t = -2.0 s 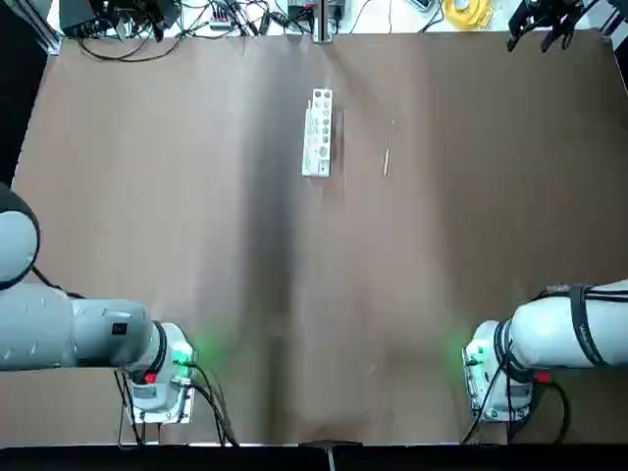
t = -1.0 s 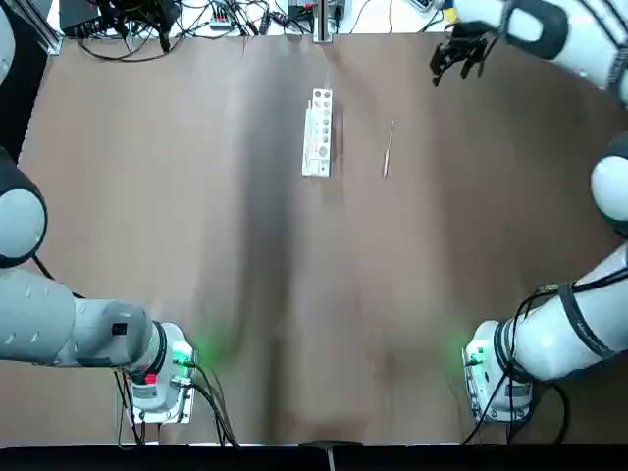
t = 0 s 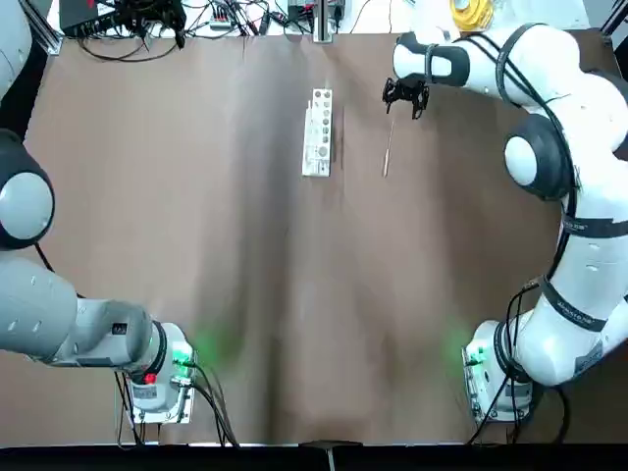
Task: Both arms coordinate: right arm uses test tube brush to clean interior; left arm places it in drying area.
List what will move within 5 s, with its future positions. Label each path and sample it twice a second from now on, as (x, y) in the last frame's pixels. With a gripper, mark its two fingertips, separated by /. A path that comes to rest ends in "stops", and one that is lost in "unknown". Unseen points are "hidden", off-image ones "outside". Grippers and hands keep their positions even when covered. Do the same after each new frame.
thin test tube brush: (389, 150) (389, 150) (389, 150) (389, 150) (391, 147) (395, 143) (399, 139) (392, 130) (375, 117) (359, 93) (345, 58)
left gripper: (182, 48)/(143, 38) (195, 53)/(158, 41) (198, 50)/(162, 40) (198, 48)/(162, 38) (198, 48)/(162, 38) (198, 48)/(162, 38) (198, 48)/(162, 38) (195, 48)/(161, 42) stops
right gripper: (387, 113)/(414, 119) (381, 130)/(406, 135) (381, 137)/(398, 142) (385, 139)/(393, 141) (387, 136)/(391, 137) (387, 131)/(390, 132) (387, 126)/(390, 127) (374, 117)/(377, 118) (358, 103)/(361, 104) (348, 74)/(350, 77) (342, 36)/(343, 39)

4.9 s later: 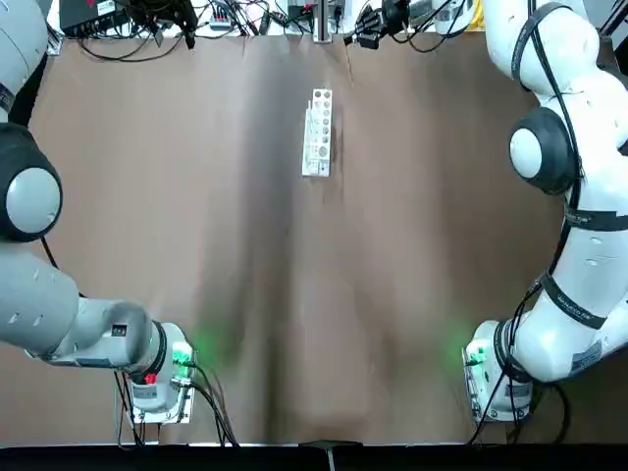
thin test tube brush: (348, 62) (335, 46) (328, 48) (325, 54) (326, 56) (327, 57) (326, 59) (326, 64) (326, 69) (327, 74) (327, 78)
left gripper: (190, 49)/(159, 46) (192, 49)/(160, 46) (191, 43)/(159, 40) (194, 42)/(161, 39) (194, 42)/(162, 39) (194, 42)/(162, 39) (196, 43)/(164, 40) (199, 43)/(167, 40) (202, 45)/(171, 42) stops
right gripper: (344, 40)/(346, 43) (334, 23)/(334, 27) (327, 24)/(327, 28) (324, 29)/(324, 33) (325, 30)/(325, 34) (326, 31)/(326, 35) (326, 35)/(326, 39) (325, 39)/(325, 44) (326, 45)/(326, 50) (326, 49)/(326, 54) (326, 53)/(326, 58)

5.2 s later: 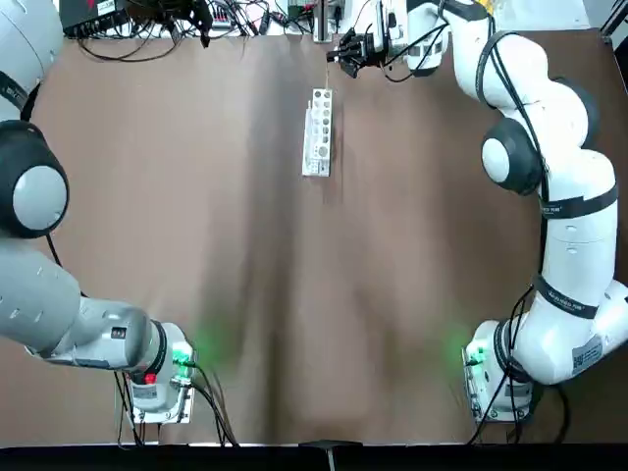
thin test tube brush: (327, 80) (327, 78) (328, 77) (328, 77) (327, 77) (327, 78) (326, 73) (326, 69) (327, 62) (328, 52) (349, 52)
left gripper: (206, 47)/(177, 43) (206, 47)/(177, 43) (207, 47)/(177, 43) (207, 47)/(178, 43) (206, 46)/(178, 43) (206, 46)/(178, 42) (204, 42)/(175, 38) (202, 38)/(172, 34) (203, 39)/(175, 35) (207, 45)/(184, 42) (221, 45)/(204, 35)
right gripper: (327, 55)/(327, 60) (327, 53)/(327, 58) (328, 52)/(328, 57) (328, 51)/(328, 56) (327, 52)/(327, 57) (327, 52)/(327, 57) (326, 49)/(326, 53) (326, 45)/(326, 50) (327, 37)/(327, 42) (329, 26)/(329, 30) (348, 26)/(348, 30)

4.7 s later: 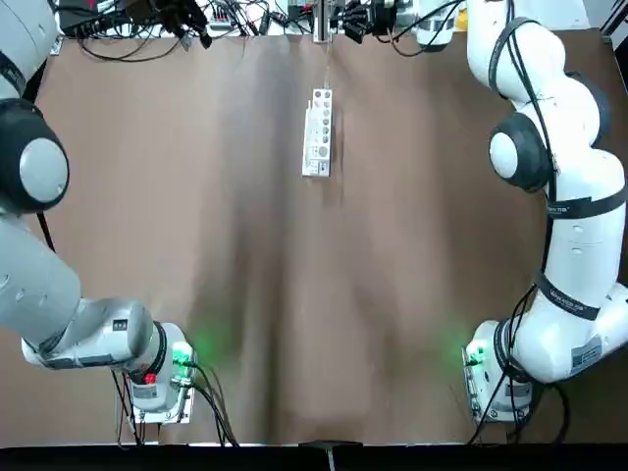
thin test tube brush: (329, 49) (360, 53) (388, 74) (415, 104) (407, 112) (395, 121) (391, 134) (391, 142) stops
left gripper: (208, 47)/(186, 44) (227, 43)/(213, 30) (244, 50)/(235, 29) (261, 61)/(256, 35) (282, 74)/(280, 46) (302, 85)/(301, 58) (318, 95)/(316, 68) (324, 101)/(322, 73) (328, 104)/(326, 77) (330, 103)/(328, 78) (332, 100)/(330, 82)
right gripper: (330, 23)/(330, 27) (357, 28)/(358, 32) (381, 50)/(382, 54) (403, 80)/(406, 83) (394, 89)/(397, 92) (384, 98)/(387, 101) (385, 114)/(388, 117) (387, 123)/(390, 124) (385, 125)/(393, 128) (387, 108)/(405, 116) (407, 62)/(432, 70)

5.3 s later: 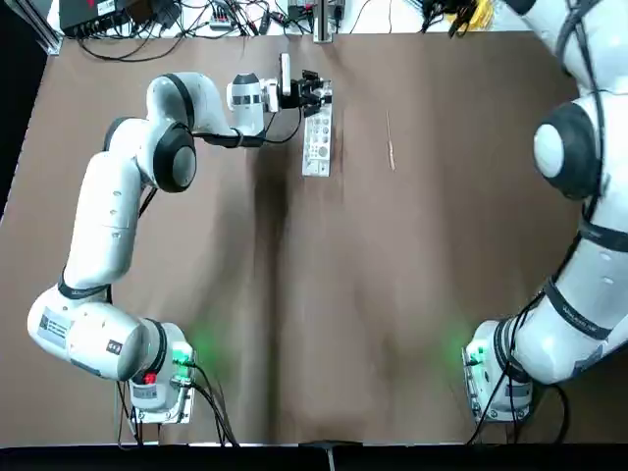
clear glass test tube: (327, 95) (327, 95) (327, 95) (327, 94) (327, 83) (328, 67) (328, 57) (327, 52) (324, 43) (314, 41) (304, 44)
left gripper: (332, 99)/(330, 85) (329, 96)/(329, 90) (329, 95)/(329, 91) (329, 93)/(329, 89) (330, 78)/(330, 73) (333, 59)/(332, 53) (332, 46)/(332, 41) (332, 41)/(332, 36) (327, 41)/(327, 34) (319, 42)/(318, 36) (309, 47)/(308, 42)
right gripper: (423, 30)/(450, 36) (477, 16)/(509, 24) (524, 8)/(550, 9) (524, 17)/(552, 16) (510, 24)/(547, 24) (512, 24)/(550, 24) (512, 24)/(549, 24) (513, 19)/(550, 20) (510, 25)/(547, 26) (508, 31)/(546, 32) (502, 35)/(540, 34)

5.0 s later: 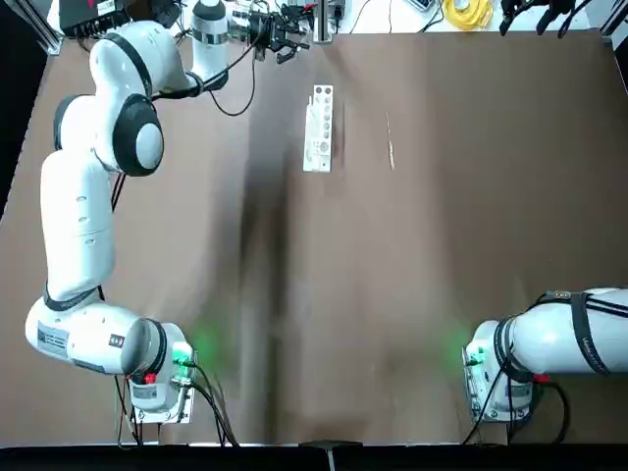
clear glass test tube: (304, 44) (298, 45) (302, 59) (302, 62) (303, 66) (305, 71) (307, 75) (308, 82) (308, 84) stops
left gripper: (309, 47)/(308, 42) (302, 47)/(301, 42) (306, 64)/(306, 56) (305, 67)/(305, 59) (306, 71)/(306, 63) (308, 75)/(307, 68) (310, 80)/(309, 72) (310, 89)/(309, 83) (310, 92)/(309, 86) stops

